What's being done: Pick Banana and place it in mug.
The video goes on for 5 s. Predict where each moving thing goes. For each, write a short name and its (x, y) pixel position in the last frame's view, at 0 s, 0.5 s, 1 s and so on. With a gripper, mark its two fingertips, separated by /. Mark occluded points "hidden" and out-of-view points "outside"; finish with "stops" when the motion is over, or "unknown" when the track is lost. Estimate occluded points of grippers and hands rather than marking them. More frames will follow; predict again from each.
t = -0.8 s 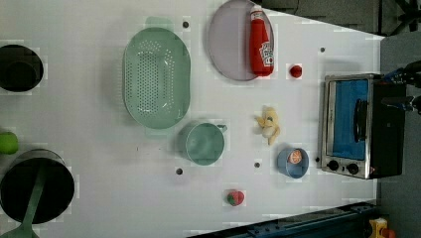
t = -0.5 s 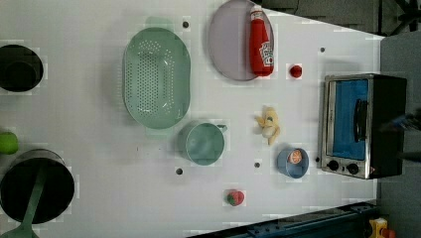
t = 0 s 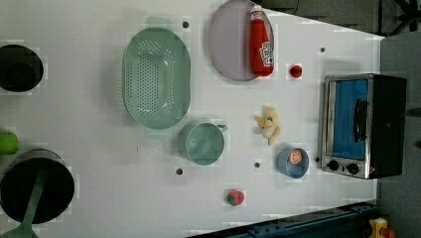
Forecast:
yellow plush peeled banana: (269, 125) (269, 125) (269, 125) (268, 126) (267, 126) (271, 127) (289, 125) (338, 120) (354, 126) (293, 144) (237, 146)
black robot gripper: (405, 112)/(419, 141) (322, 124)/(340, 147) (284, 120)/(300, 141) (269, 120)/(284, 138) (263, 120)/(275, 135) (269, 122)/(279, 133) (289, 121)/(299, 132) (340, 115)/(353, 128) (355, 121)/(371, 134) (291, 137)/(307, 152) (236, 140)/(251, 156)

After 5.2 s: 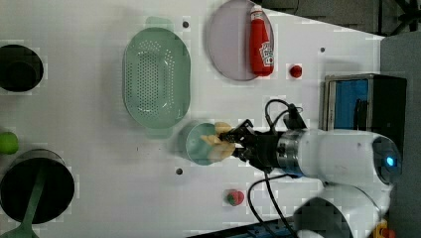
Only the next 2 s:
yellow plush peeled banana: (219, 142) (213, 141) (209, 142) (204, 143) (202, 144)
black robot gripper: (219, 136)/(232, 153) (211, 135)/(226, 154) (264, 122)/(278, 148) (317, 109)/(330, 142) (345, 103)/(357, 139)

